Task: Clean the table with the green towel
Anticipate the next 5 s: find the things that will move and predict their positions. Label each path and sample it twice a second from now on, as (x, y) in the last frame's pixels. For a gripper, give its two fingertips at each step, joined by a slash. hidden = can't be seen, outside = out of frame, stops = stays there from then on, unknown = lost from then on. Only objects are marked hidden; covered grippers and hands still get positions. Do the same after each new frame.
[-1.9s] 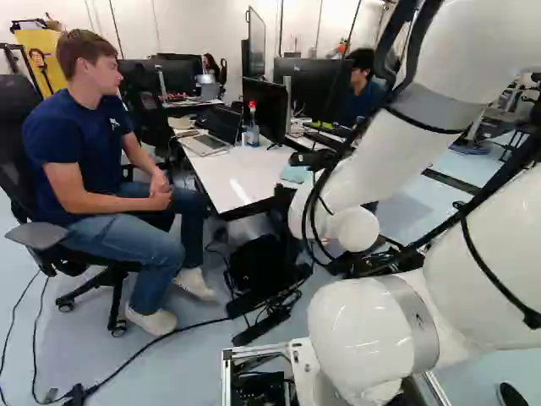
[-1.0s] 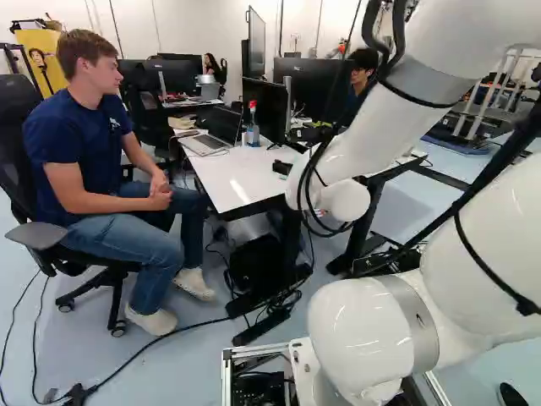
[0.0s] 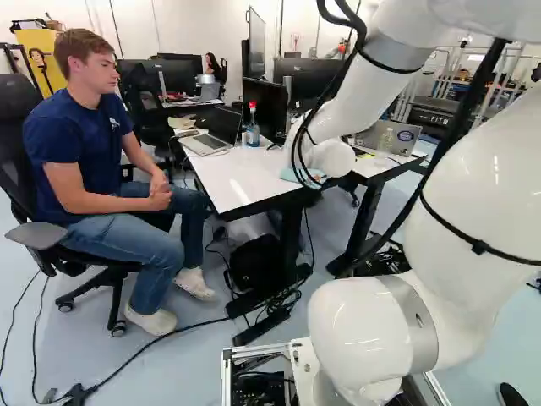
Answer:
robot's right gripper: (279, 135)/(313, 135) (281, 135)/(314, 136) (283, 137)/(314, 137) (284, 139)/(314, 140) (285, 144)/(315, 145) (287, 148)/(316, 148) (287, 150)/(316, 151) (286, 158)/(315, 158) (286, 165)/(314, 166) (285, 167)/(313, 168) (288, 168)/(310, 168)

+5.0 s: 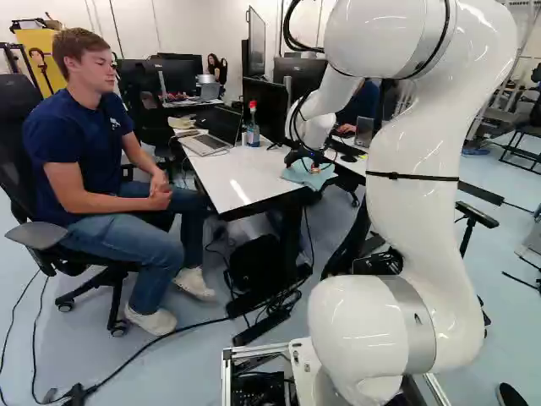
green towel: (307, 173) (309, 173) (309, 173) (309, 173) (308, 174) (307, 173) (307, 173) (302, 171) (291, 165) (276, 158) (267, 152)
robot's right gripper: (288, 168)/(310, 168) (291, 169)/(307, 169) (290, 169)/(307, 169) (290, 169)/(307, 169) (294, 167)/(304, 167) (298, 164)/(301, 164) (298, 164)/(300, 164) (291, 158)/(292, 158) (280, 149)/(281, 149) (268, 139)/(269, 139) (263, 133)/(264, 133)

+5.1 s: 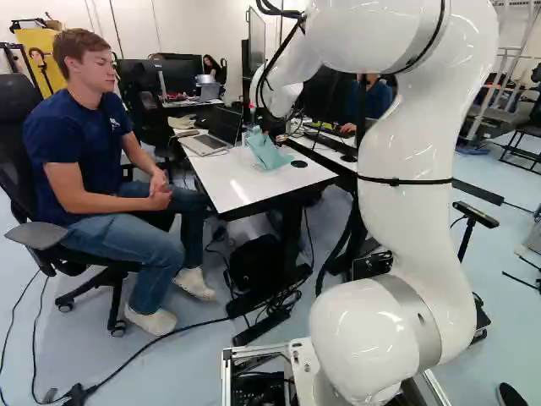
green towel: (266, 151) (260, 148) (255, 150) (253, 154) (254, 157) (253, 159) (254, 159) (254, 160) (254, 160) (252, 160) (248, 160)
robot's right gripper: (263, 132)/(264, 132) (253, 130)/(255, 130) (248, 132)/(249, 132) (248, 140)/(249, 140) (248, 147)/(249, 147) (248, 154)/(249, 154) (248, 156)/(249, 156) (248, 159)/(249, 158) (248, 159)/(250, 159) (248, 159)/(249, 159) (241, 159)/(242, 159)

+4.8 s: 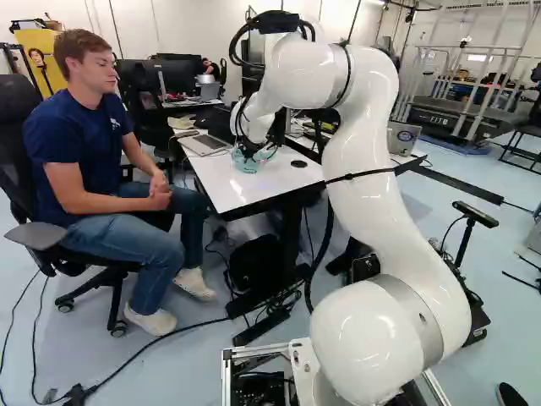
green towel: (250, 159) (244, 161) (249, 158) (253, 156) (251, 155) (244, 156) (237, 157) (242, 162) (251, 162) (248, 159) (245, 156)
robot's right gripper: (245, 159)/(246, 158) (240, 161)/(241, 161) (249, 161)/(250, 161) (253, 157)/(254, 157) (245, 155)/(246, 155) (235, 156)/(236, 156) (233, 159)/(234, 159) (242, 162)/(243, 162) (252, 162)/(253, 162) (253, 158)/(254, 158) (246, 156)/(247, 155)

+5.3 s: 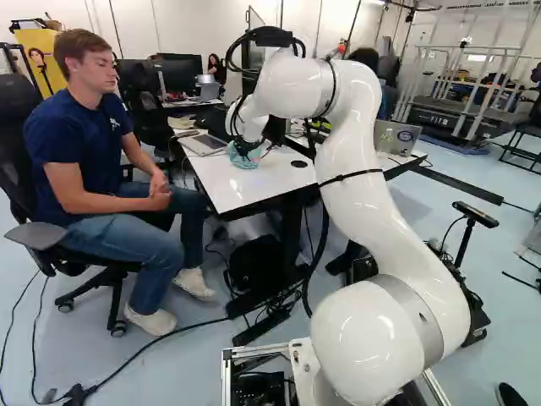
green towel: (243, 155) (235, 157) (235, 161) (243, 161) (253, 160) (254, 157) (254, 157) (253, 157) (253, 157) (255, 158) (264, 161)
robot's right gripper: (240, 156)/(241, 156) (230, 158)/(232, 158) (233, 162)/(234, 162) (243, 163)/(245, 162) (254, 160)/(255, 160) (253, 158)/(254, 157) (252, 152)/(253, 152) (251, 148)/(252, 148) (251, 144)/(252, 144) (257, 143)/(258, 143) (267, 147)/(268, 147)

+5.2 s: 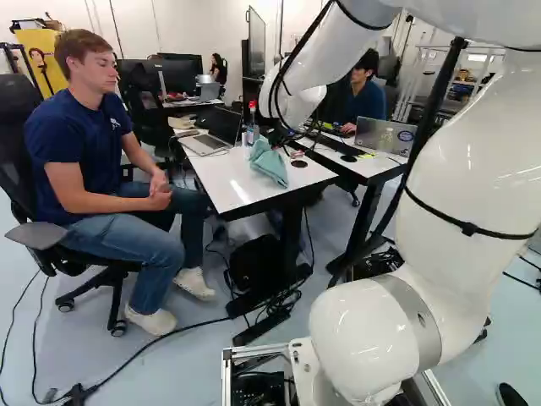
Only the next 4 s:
green towel: (268, 162) (273, 162) (277, 162) (283, 160) (289, 157) (294, 158) (294, 163) stops
robot's right gripper: (272, 148)/(273, 148) (277, 149)/(279, 149) (283, 147)/(284, 147) (292, 143)/(293, 143) (299, 140)/(300, 140) (301, 139)/(307, 139) (293, 137)/(317, 138) (290, 137)/(319, 138) (285, 138)/(315, 138)

